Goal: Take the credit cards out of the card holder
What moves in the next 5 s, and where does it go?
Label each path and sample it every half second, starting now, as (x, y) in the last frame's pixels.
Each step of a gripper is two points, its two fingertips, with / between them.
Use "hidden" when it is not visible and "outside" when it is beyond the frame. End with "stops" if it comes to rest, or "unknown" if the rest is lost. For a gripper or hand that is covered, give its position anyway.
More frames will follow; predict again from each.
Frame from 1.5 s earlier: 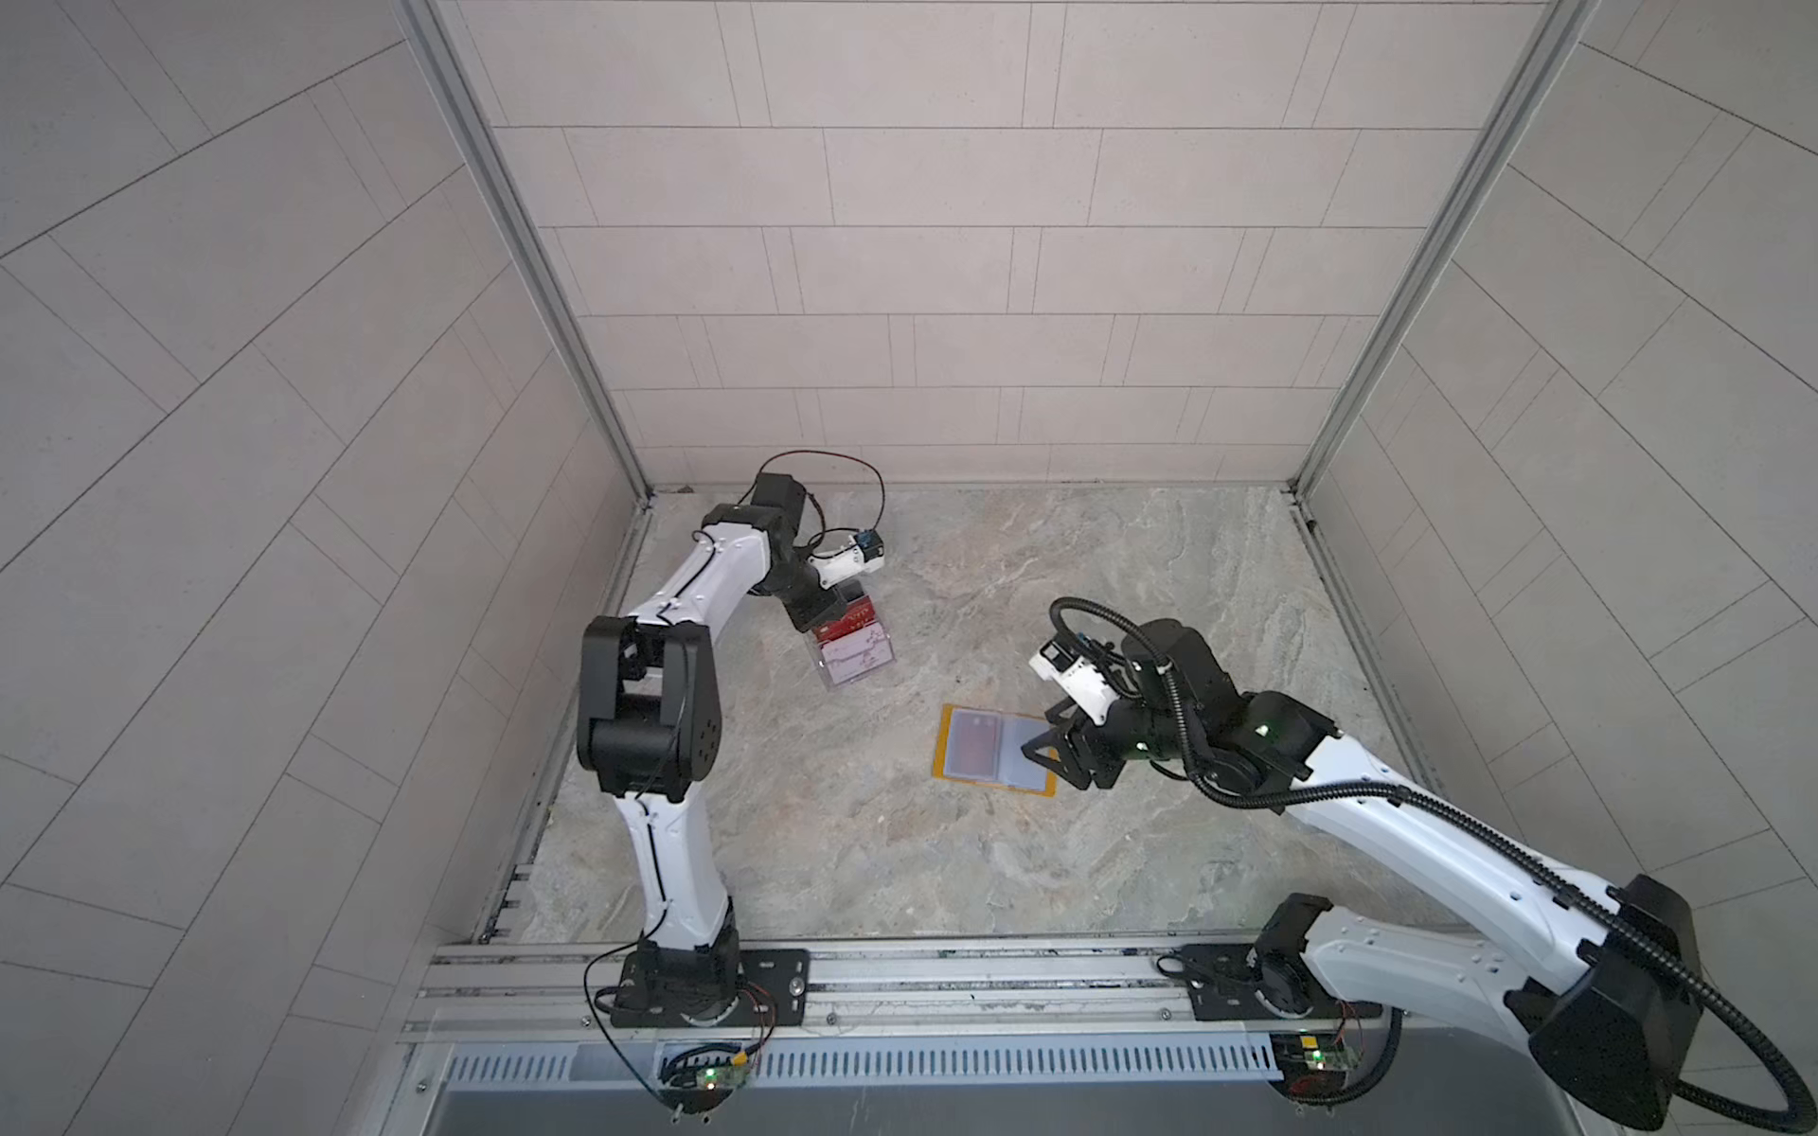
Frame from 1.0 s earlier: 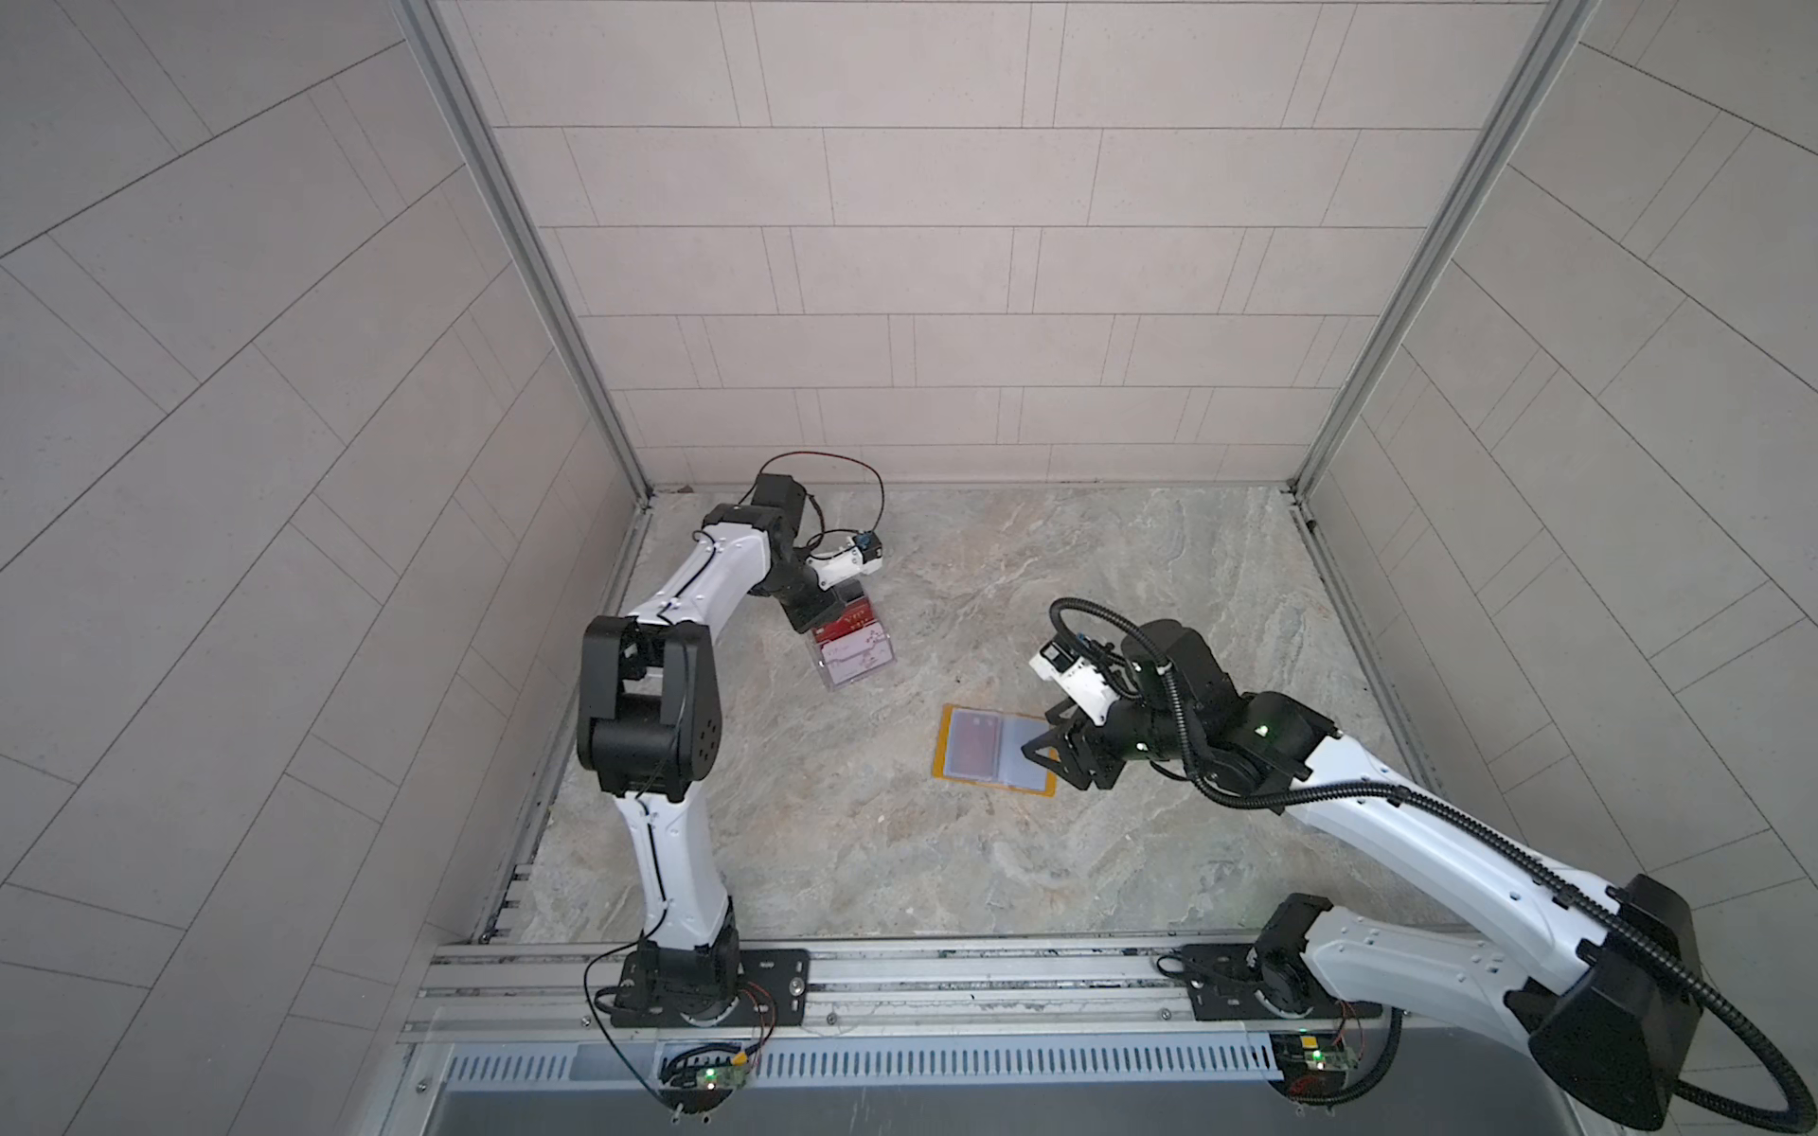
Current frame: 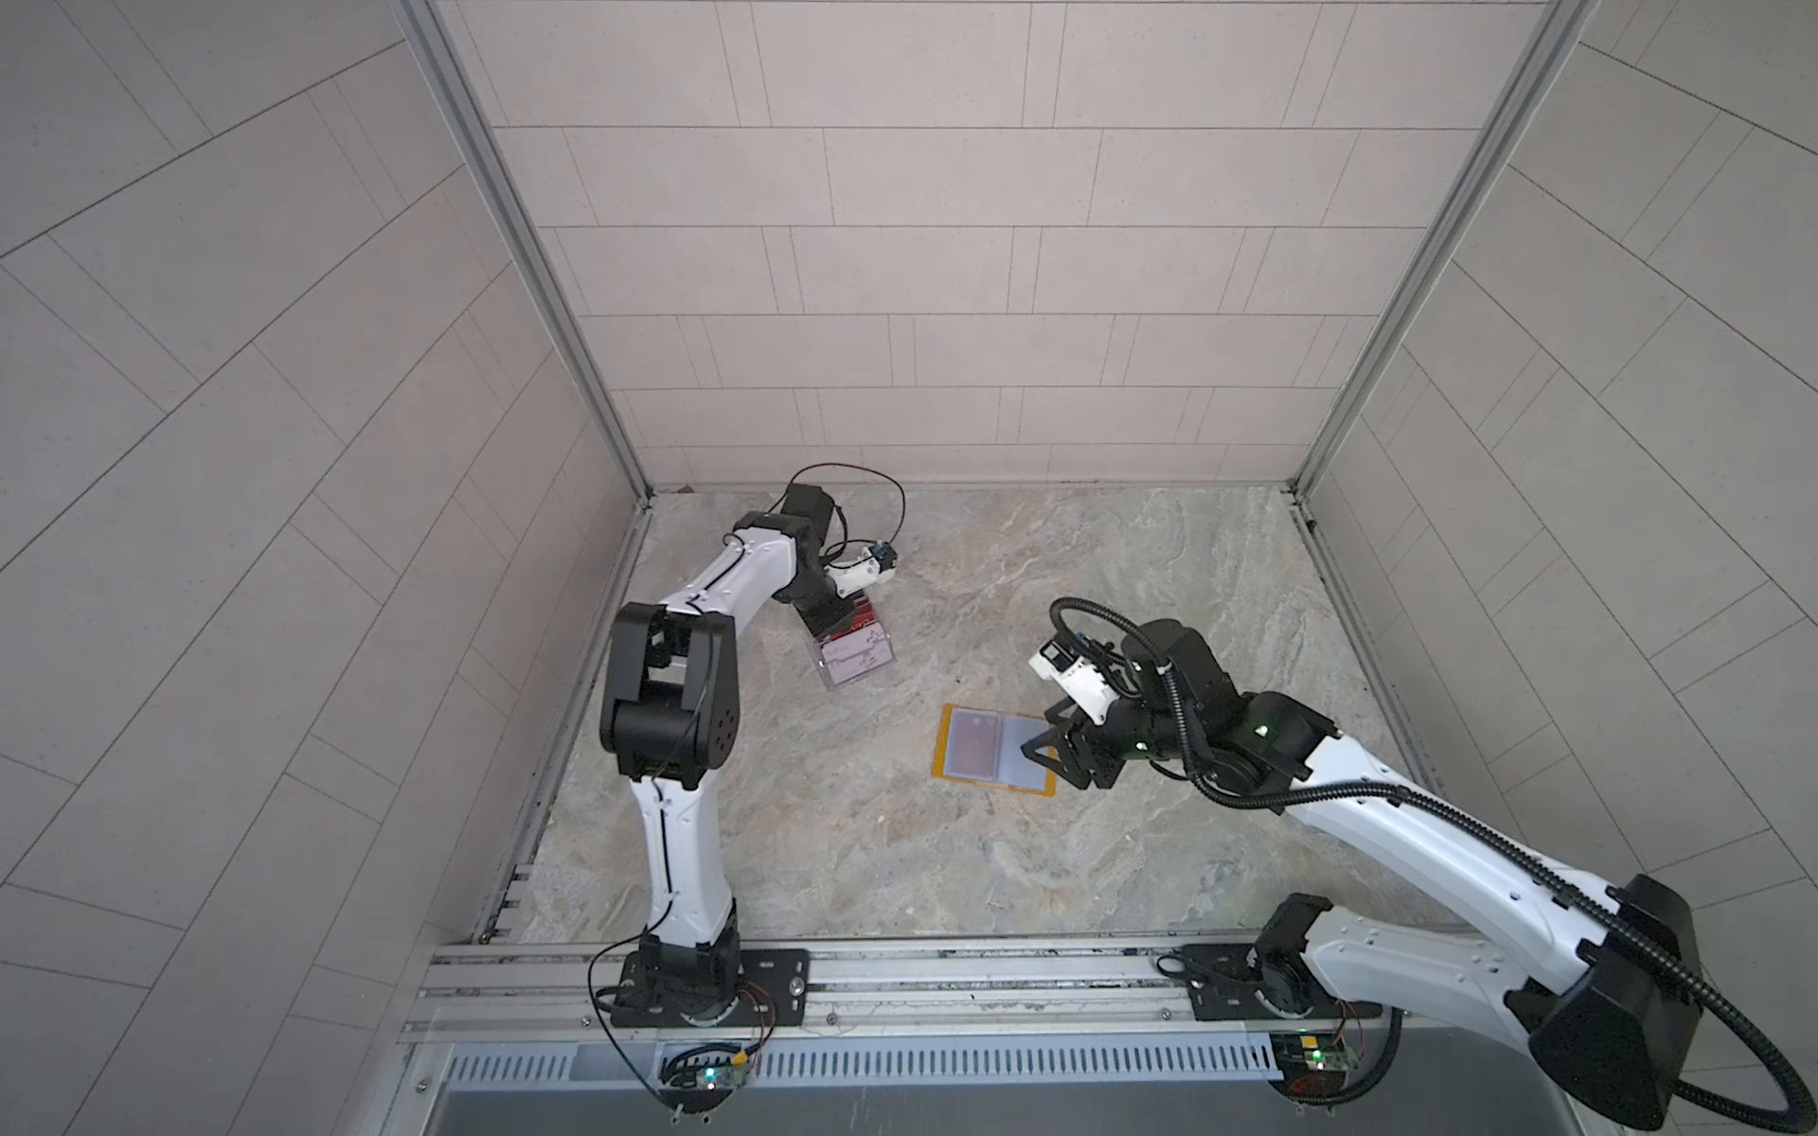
left gripper: (841, 625)/(835, 613) (857, 653)/(858, 638) (874, 682)/(880, 663) (902, 719)/(910, 698) (937, 763)/(946, 739) (958, 786)/(965, 764) (953, 771)/(960, 751) (951, 756)/(960, 741) stops
right gripper: (1023, 750)/(1048, 719) (1023, 750)/(1041, 723) (1023, 750)/(1034, 728) (1029, 750)/(1035, 728) (1041, 750)/(1040, 725) (1045, 743)/(1039, 719) (1037, 745)/(1030, 722) (1013, 755)/(1008, 735) (988, 762)/(982, 743) stops

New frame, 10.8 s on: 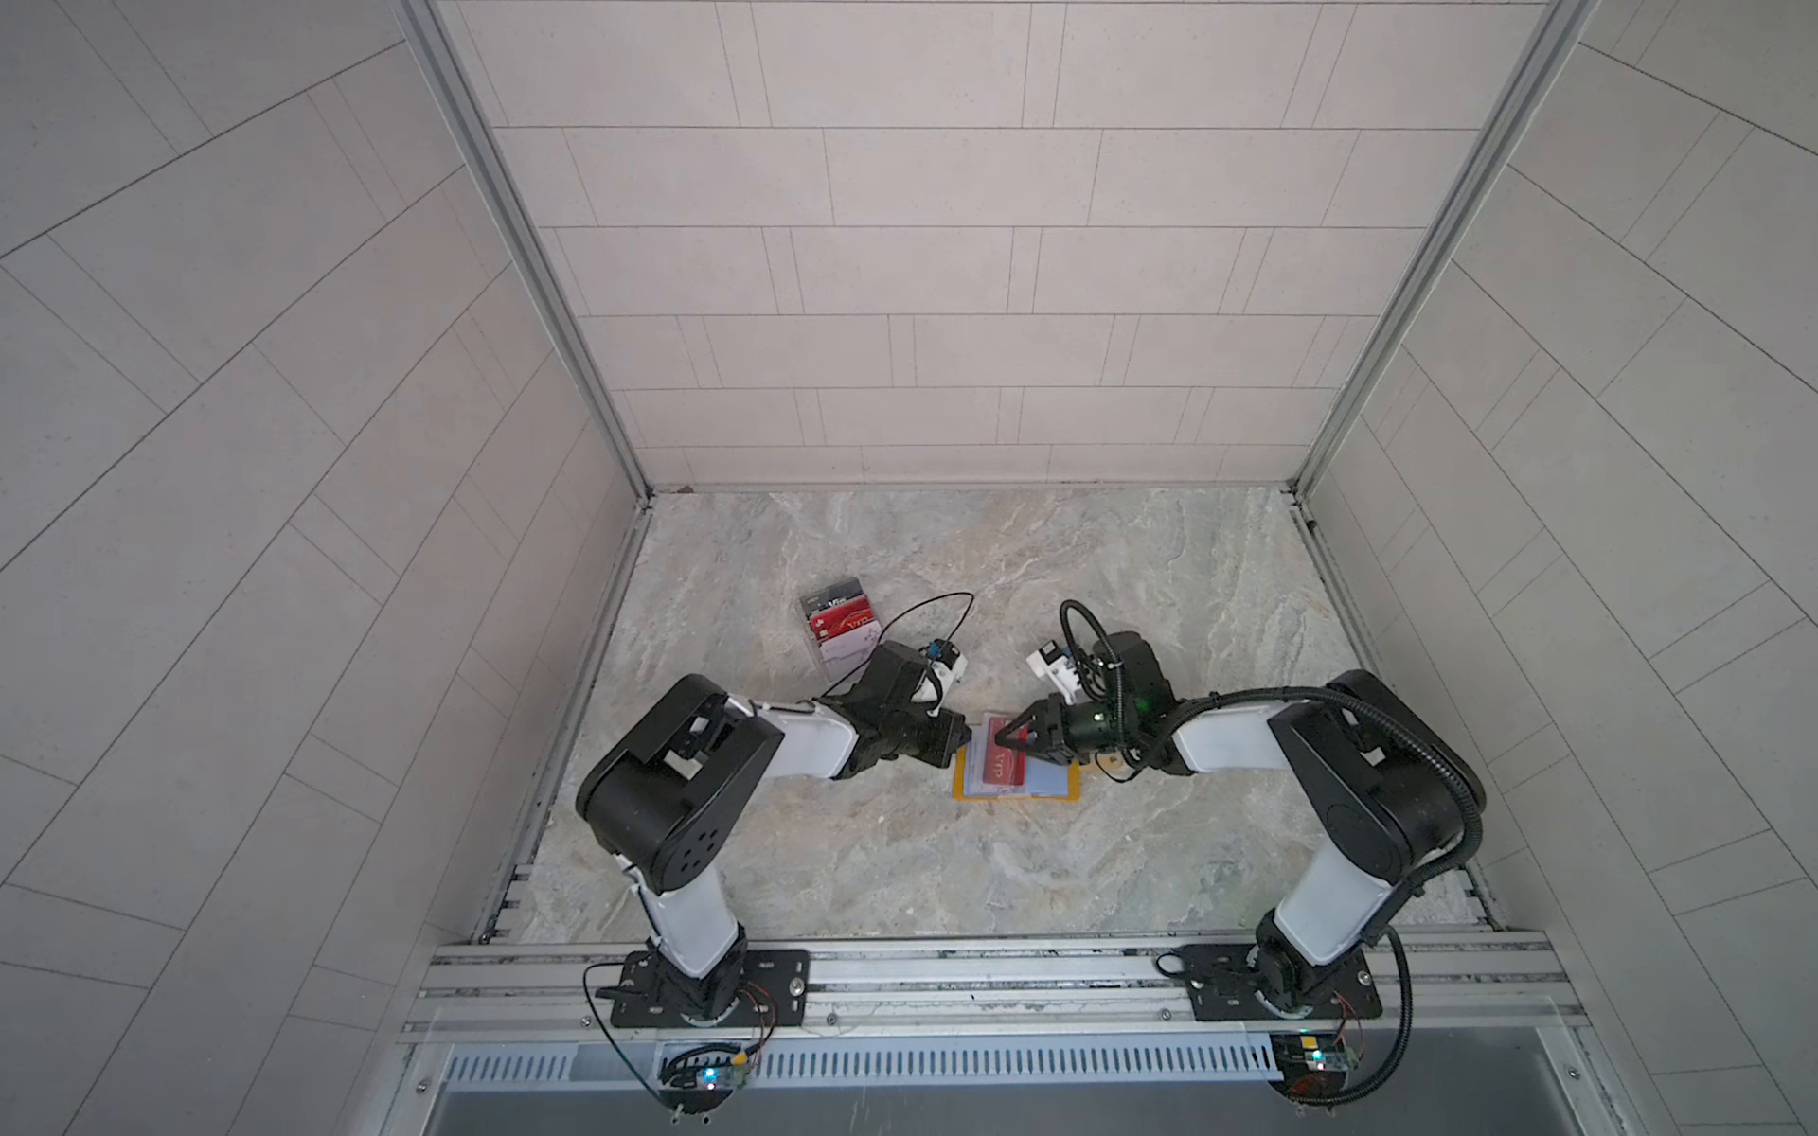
red credit card: (1006, 750) (1017, 755) (1020, 761) (1031, 761) (1046, 742) (1021, 736) (1010, 743) (1006, 753) (1010, 722) (994, 651) (996, 612)
left gripper: (966, 741)/(972, 736) (966, 741)/(972, 736) (966, 741)/(972, 736) (963, 747)/(969, 738) (977, 731)/(980, 722) (994, 716)/(996, 707) (1000, 718)/(1002, 711) (1003, 724)/(1006, 719) (1004, 697)/(1004, 691) (974, 633)/(974, 625) (966, 602)/(964, 594)
right gripper: (997, 741)/(1000, 736) (1006, 747)/(1008, 738) (1020, 753)/(1023, 747) (1037, 753)/(1040, 744) (1051, 736)/(1054, 730) (1029, 733)/(1032, 725) (1018, 739)/(1020, 730) (1011, 747)/(1014, 738) (1017, 741)/(1026, 713) (1020, 699)/(1037, 679) (1010, 662)/(1022, 647)

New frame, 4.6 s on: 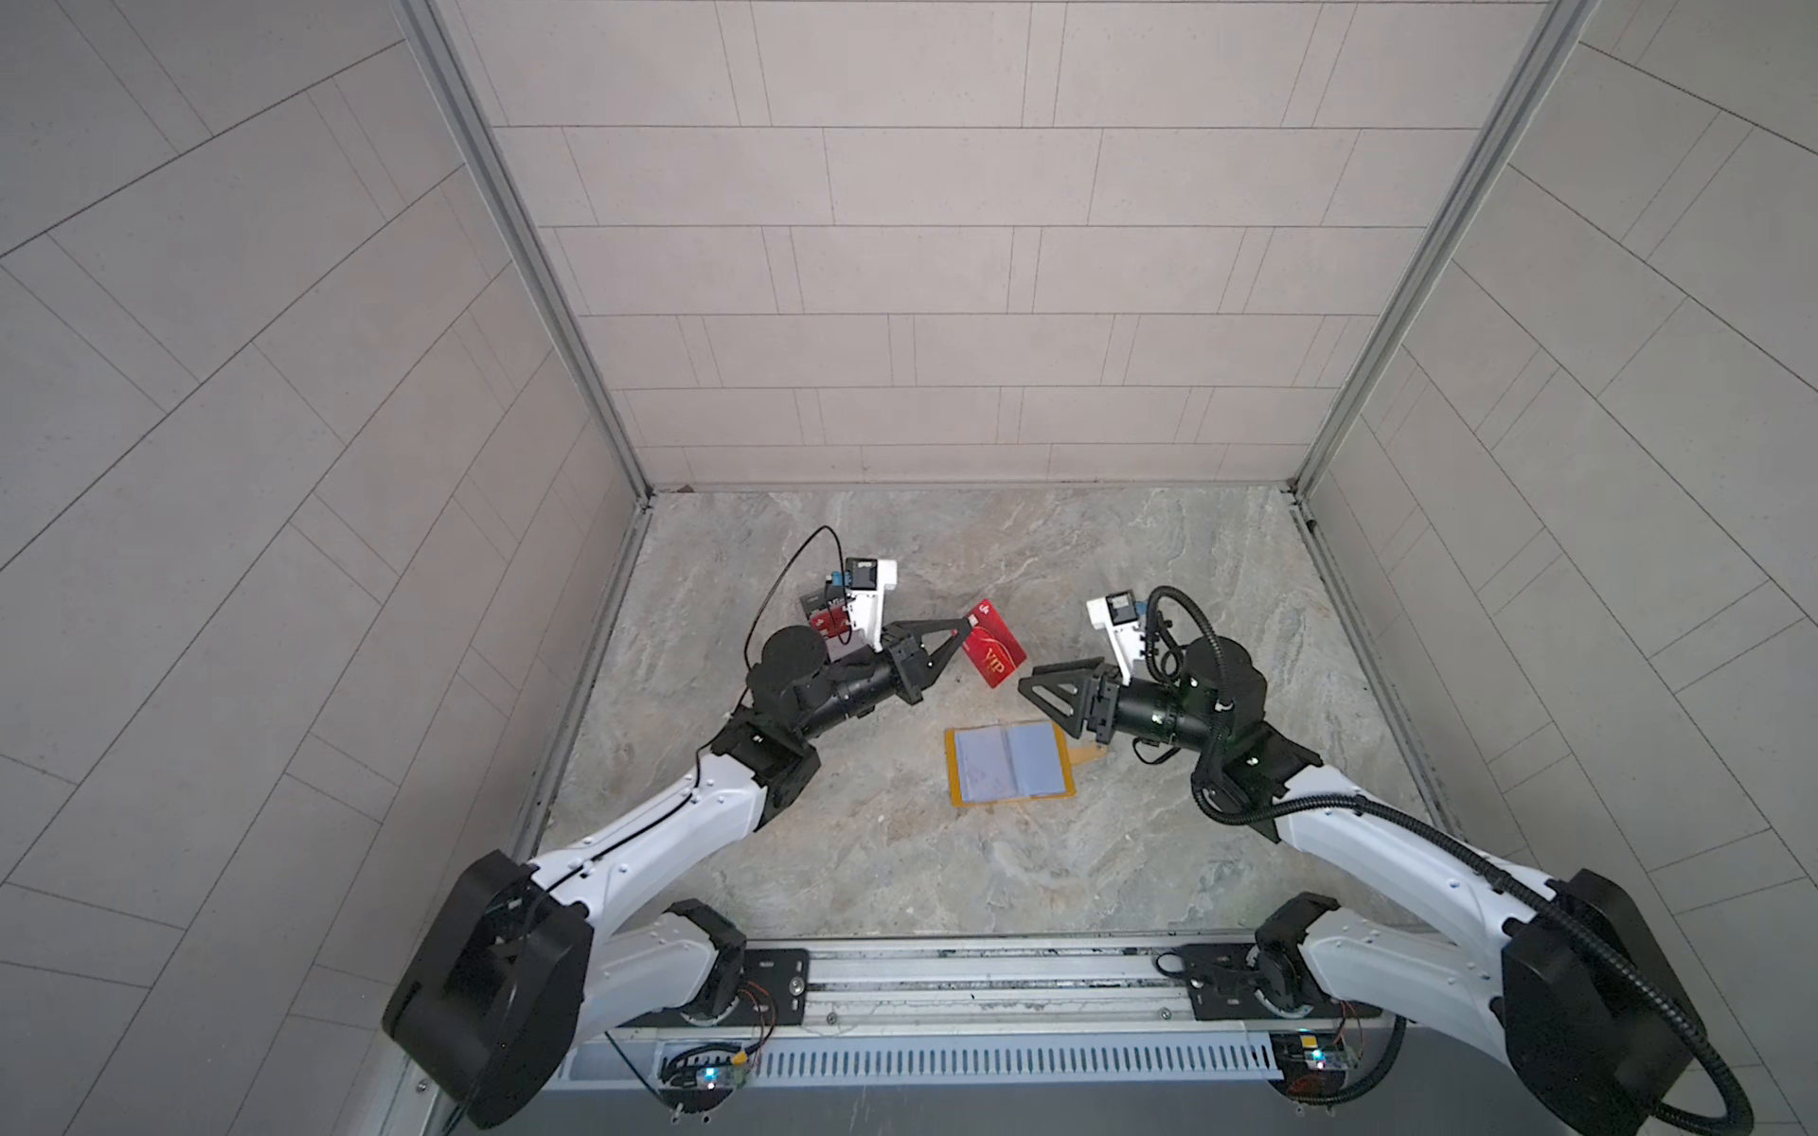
red credit card: (991, 642) (997, 605) (997, 601) (1002, 610) (1012, 632) (1014, 667) (988, 745) (972, 769) (965, 774) (961, 774) (936, 727)
left gripper: (969, 625)/(969, 619) (966, 596)/(963, 588) (966, 595)/(961, 584) (963, 602)/(952, 587) (958, 621)/(934, 599) (954, 653)/(923, 623) (951, 738)/(940, 702) (952, 771)/(961, 751) (960, 771)/(966, 759) (961, 770)/(967, 761) (934, 724)/(940, 716)
right gripper: (1017, 687)/(1031, 667) (1008, 656)/(1020, 642) (1007, 639)/(1014, 629) (1013, 640)/(1018, 631) (1028, 660)/(1031, 651) (1035, 690)/(1038, 681) (1011, 755)/(1016, 747) (997, 778)/(1002, 769) (994, 783)/(1000, 774) (999, 785)/(1003, 756) (1009, 764)/(1025, 720)

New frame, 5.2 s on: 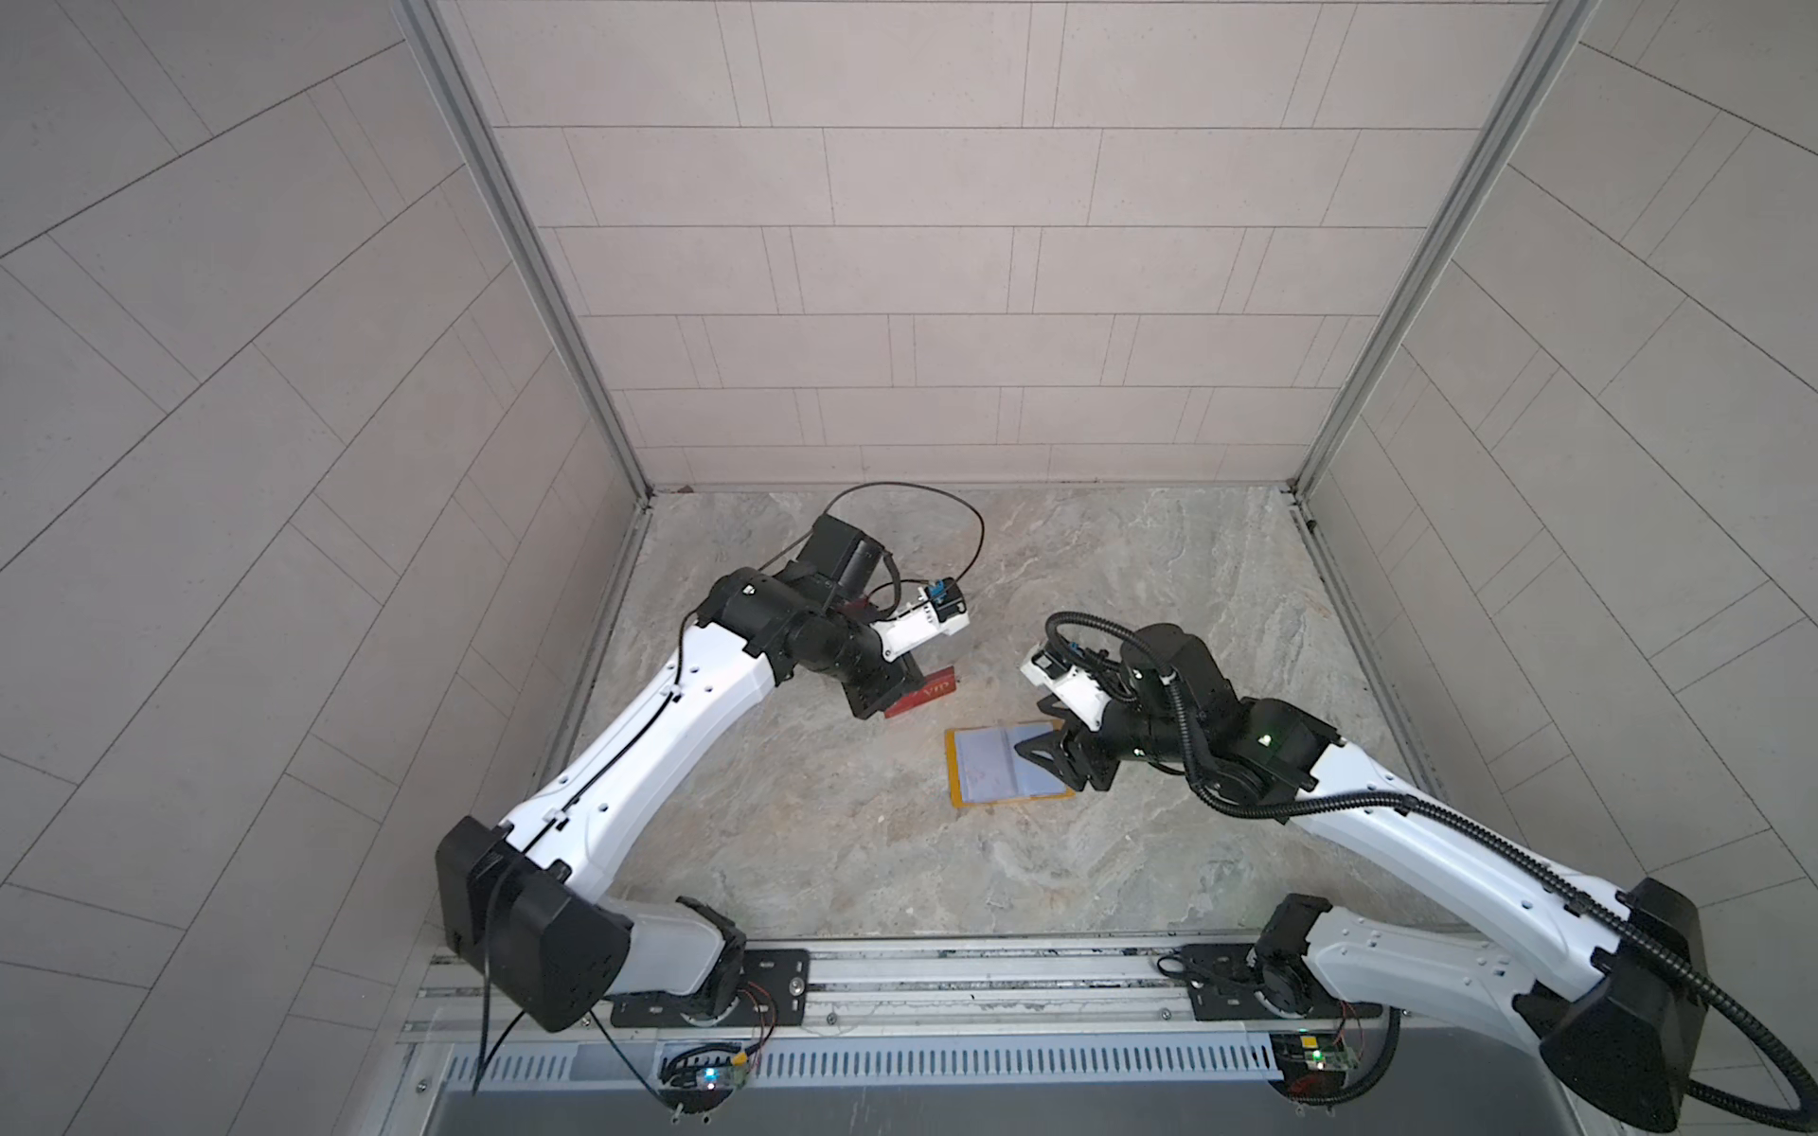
red credit card: (918, 693) (861, 608) (841, 613) stops
left gripper: (915, 690)/(920, 682) (864, 616)/(864, 605) (838, 611)/(835, 602) (844, 611)/(841, 602) (844, 612)/(841, 603) (845, 617)/(842, 608) (842, 618)/(839, 608) (839, 617)/(841, 604) (833, 613)/(847, 596) (828, 609)/(854, 587) (821, 602)/(849, 582)
right gripper: (1014, 747)/(1040, 704) (1031, 733)/(1065, 699) stops

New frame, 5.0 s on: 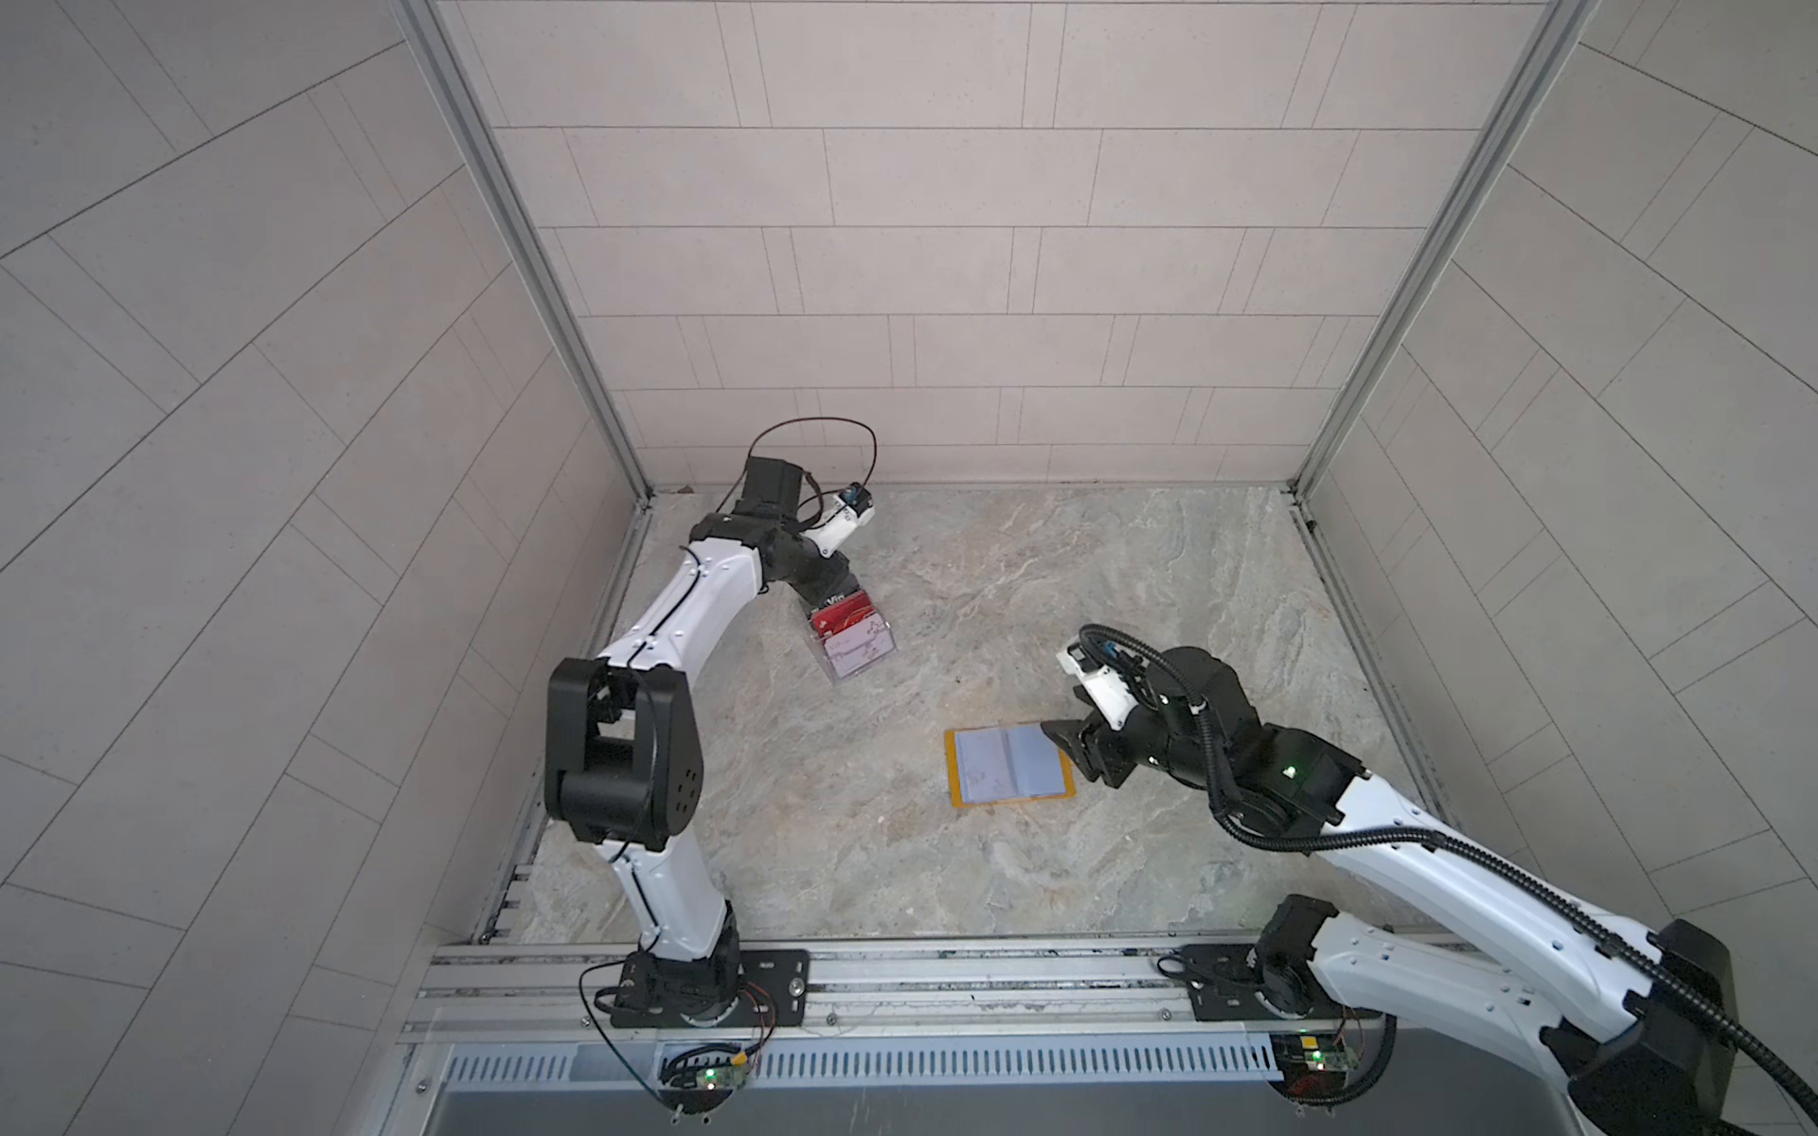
left gripper: (821, 602)/(849, 582) (866, 701)/(892, 667) (912, 758)/(935, 727) (921, 756)/(942, 729) (946, 758)/(955, 744) stops
right gripper: (1042, 724)/(1077, 690) (1031, 736)/(1065, 704) (1017, 741)/(1045, 719) (996, 753)/(1007, 730) (973, 769)/(975, 746) (966, 778)/(966, 764) (972, 772)/(972, 761) (997, 767)/(994, 755) (1028, 764)/(1023, 748) (1007, 766)/(1010, 742) (995, 769)/(1003, 746)

